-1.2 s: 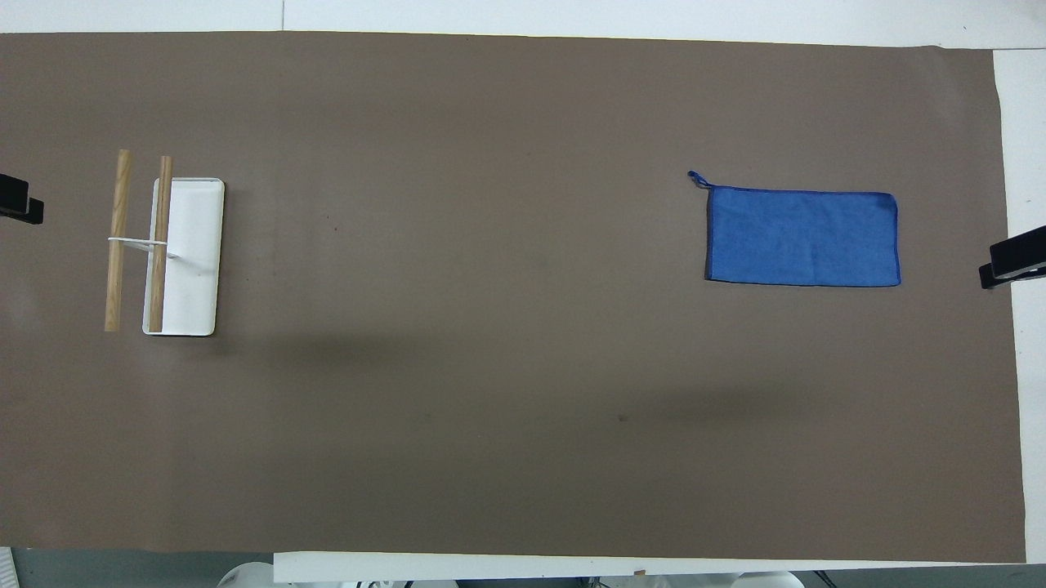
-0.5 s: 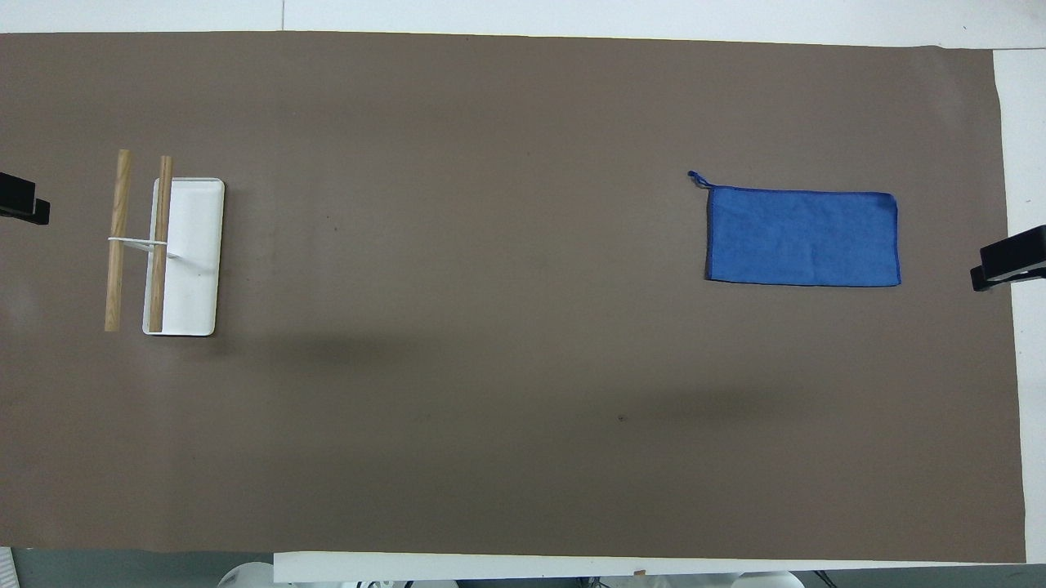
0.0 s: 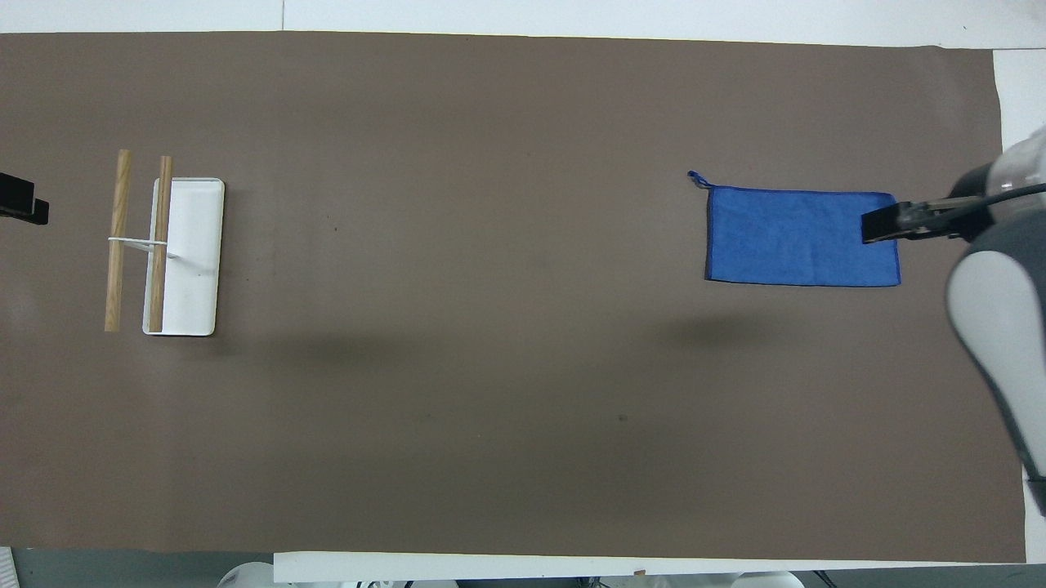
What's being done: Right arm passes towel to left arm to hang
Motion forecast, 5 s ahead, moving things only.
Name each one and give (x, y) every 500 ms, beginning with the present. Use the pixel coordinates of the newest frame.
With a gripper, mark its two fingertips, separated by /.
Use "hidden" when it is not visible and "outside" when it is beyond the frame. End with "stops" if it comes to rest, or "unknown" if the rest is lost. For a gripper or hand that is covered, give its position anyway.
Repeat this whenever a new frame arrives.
blue towel: (802, 237) (802, 237) (802, 237) (801, 238) (791, 241) (698, 244) (509, 260) (423, 264) stops
robot's left gripper: (35, 212)/outside (35, 212)/outside (43, 212)/outside (58, 216)/outside (53, 220)/outside (62, 192)/outside (235, 165)/(177, 220) (357, 217)/(314, 277) (373, 237)/(348, 277) (373, 235)/(360, 257) (366, 238)/(365, 240)
robot's right gripper: (927, 226)/(849, 232) (864, 231)/(805, 228) (831, 254)/(779, 257) (827, 264)/(785, 270) (808, 269)/(806, 270) (712, 232)/(709, 232) (508, 244)/(506, 241) (436, 245)/(434, 241) stops

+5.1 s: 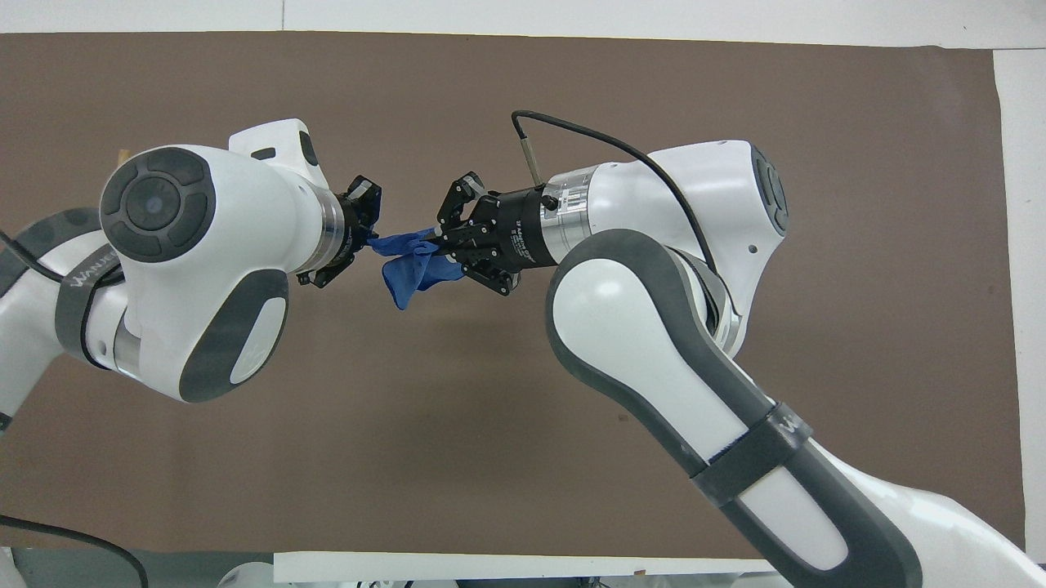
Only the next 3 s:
blue towel: (418, 265) (380, 238) (324, 216) (209, 196) (141, 193) (153, 195) (163, 194)
robot's left gripper: (365, 234)/(364, 235) (343, 180)/(343, 181) (265, 162)/(264, 164) (76, 144)/(75, 146) (28, 193)/(27, 194) (23, 229)/(1, 244) outside
robot's right gripper: (430, 248)/(427, 242) (505, 253)/(463, 213) (734, 207)/(666, 196) (1024, 247)/(920, 238) outside/(1014, 260) outside/(995, 260) outside/(997, 263)

